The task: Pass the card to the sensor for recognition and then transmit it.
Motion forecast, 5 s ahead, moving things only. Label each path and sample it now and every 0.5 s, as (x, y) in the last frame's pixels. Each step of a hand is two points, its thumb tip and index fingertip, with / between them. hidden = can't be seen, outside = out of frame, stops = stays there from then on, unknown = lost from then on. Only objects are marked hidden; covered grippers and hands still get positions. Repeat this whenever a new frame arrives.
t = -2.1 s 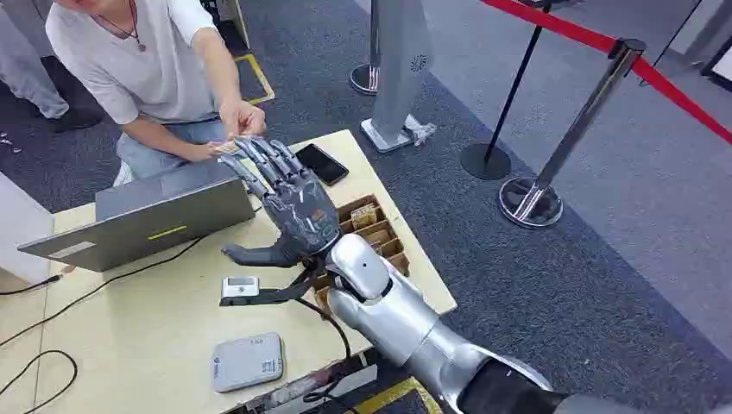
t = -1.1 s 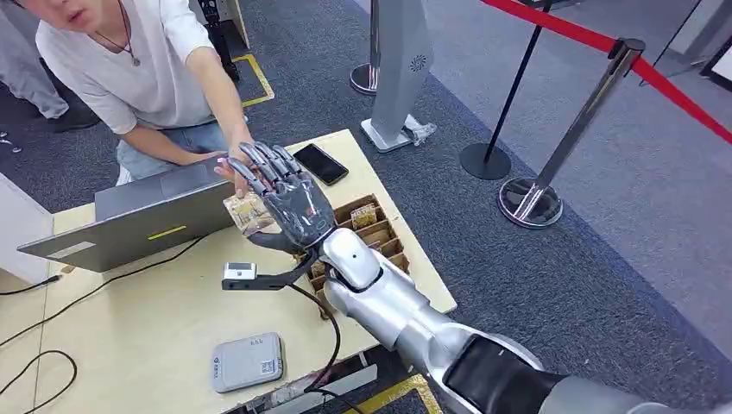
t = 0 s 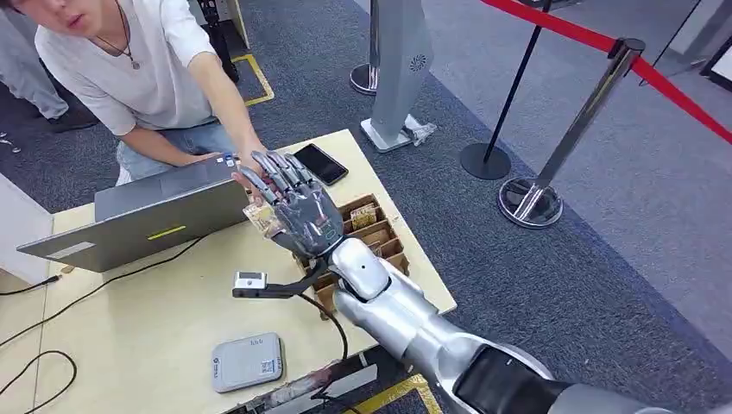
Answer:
yellow hotel key card: (267, 217) (269, 215) (270, 210) (271, 208) (257, 228) (219, 286) (224, 322) (231, 341) (237, 349) (243, 351) (243, 346)
robot hand: (272, 237)/(239, 168) (272, 231)/(244, 175) (270, 220)/(254, 190) (268, 213)/(261, 201) (255, 230)/(249, 216) (223, 281)/(216, 260) (228, 313)/(218, 297) (231, 327)/(221, 311) (236, 334)/(225, 320) stops
human hand on the right: (257, 204)/(271, 201) (259, 204)/(274, 201) (258, 200)/(277, 197) (242, 168)/(253, 168) (184, 85)/(172, 91) (106, 10)/(92, 8) (77, 4)/(62, 5) (71, 3)/(56, 4) (95, 105)/(86, 108) (77, 123)/(69, 129) (98, 148)/(95, 164)
human hand on the left: (216, 154)/(223, 161) (216, 154)/(223, 161) (215, 155)/(223, 161) (214, 156)/(222, 162) (222, 154)/(227, 161) (244, 145)/(243, 156) (244, 145)/(241, 156) (220, 153)/(222, 161) (186, 165)/(183, 174) (141, 174)/(129, 182) outside

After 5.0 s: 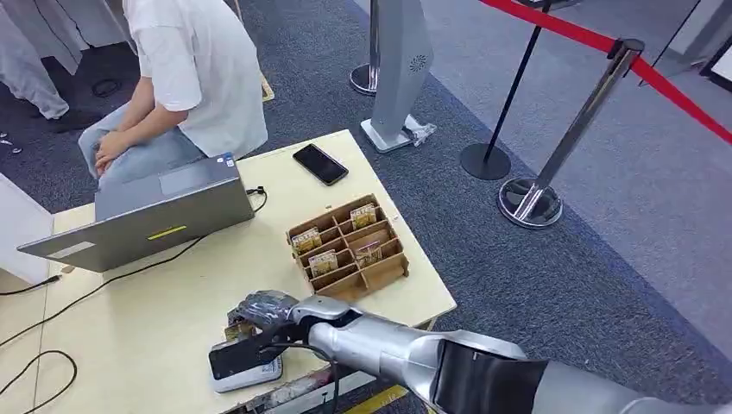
yellow hotel key card: (242, 345) (243, 346) (244, 347) (235, 339) (227, 331) (218, 323) (240, 216) (259, 174) hidden hidden (263, 106)
robot hand: (241, 332)/(229, 318) (242, 333)/(229, 320) (242, 335)/(230, 321) (235, 328)/(223, 312) (227, 321)/(216, 302) (220, 313)/(209, 293) (241, 217)/(238, 203) (258, 182)/(249, 169) (254, 178)/(240, 164) (246, 185)/(214, 145) (222, 229)/(213, 152)
human hand on the right: (99, 150)/(97, 166) (101, 137)/(98, 151) (102, 125)/(98, 136) (122, 117)/(118, 132) (141, 109)/(138, 128) (161, 101)/(158, 123) (245, 119)/(229, 138) (279, 138)/(265, 155) (279, 154)/(263, 167) (274, 141)/(277, 154) (271, 104)/(281, 118)
human hand on the left: outside outside outside outside outside (181, 167)/(175, 176) (217, 156)/(218, 165) (225, 155)/(227, 163) (219, 157)/(223, 164) (213, 158)/(217, 165) (213, 158)/(217, 165)

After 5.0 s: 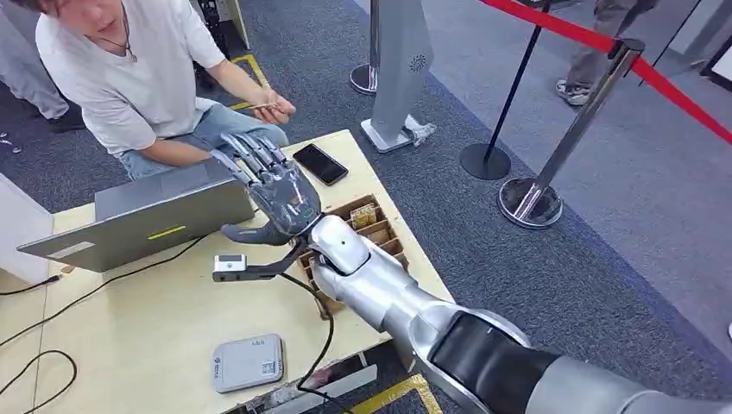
yellow hotel key card: (263, 106) (247, 146) (242, 150) hidden hidden hidden hidden hidden hidden hidden hidden
robot hand: (222, 229)/(213, 152) (262, 247)/(264, 169) (310, 281)/(311, 203) (335, 290)/(339, 216) (349, 282)/(348, 215) (352, 281)/(344, 216) (355, 279)/(341, 216) (359, 270)/(343, 214) (375, 266)/(354, 215) (387, 263)/(364, 223) (380, 263)/(361, 226)
human hand on the right: (271, 104)/(281, 118) (244, 142)/(252, 154) (237, 148)/(245, 158) (227, 155)/(234, 163) (221, 155)/(228, 164) (224, 155)/(231, 164) (228, 154)/(234, 164) (233, 152)/(241, 160) stops
human hand on the left: (213, 158)/(217, 165) (229, 153)/(231, 161) (224, 155)/(226, 163) (201, 162)/(204, 170) (191, 164)/(193, 172) (194, 163)/(197, 171) (197, 162)/(200, 170) stops

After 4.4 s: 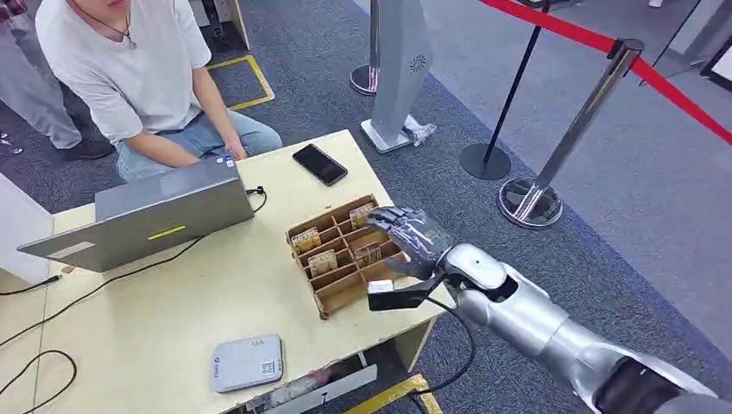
robot hand: (388, 263)/(365, 222) (382, 263)/(361, 226) (376, 263)/(358, 229) (369, 263)/(355, 233) (370, 262)/(352, 232) (371, 261)/(351, 231) (369, 258)/(355, 232) (379, 264)/(364, 240) (382, 268)/(367, 242) (383, 265)/(372, 245) (381, 257)/(372, 246)

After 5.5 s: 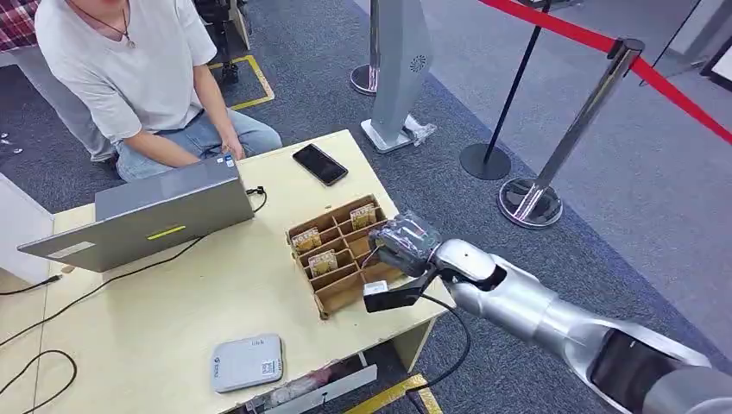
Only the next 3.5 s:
yellow hotel key card: hidden (231, 138) (245, 114) (233, 115) (215, 122) (199, 129) (193, 125) hidden
yellow hotel key card: (371, 256) (367, 237) (373, 231) (321, 199) (255, 161) (201, 132) (194, 122) hidden
robot hand: (380, 254)/(372, 244) (376, 226)/(367, 217) (387, 225)/(376, 214) (335, 194)/(324, 183) (267, 156)/(256, 144) (212, 125)/(201, 113) (210, 144)/(183, 70) (190, 169)/(165, 74)
human hand on the right: (230, 150)/(238, 159) (238, 140)/(233, 152) (271, 100)/(265, 124) (251, 100)/(250, 126) (217, 108)/(224, 135) (190, 117)/(202, 143) (193, 110)/(206, 125) (224, 63)/(233, 77)
human hand on the left: (201, 161)/(205, 169) (201, 161)/(205, 169) (201, 161)/(205, 169) (193, 154)/(203, 164) (182, 145)/(201, 157) (173, 137)/(198, 152) (188, 148)/(198, 158) (207, 137)/(214, 149)

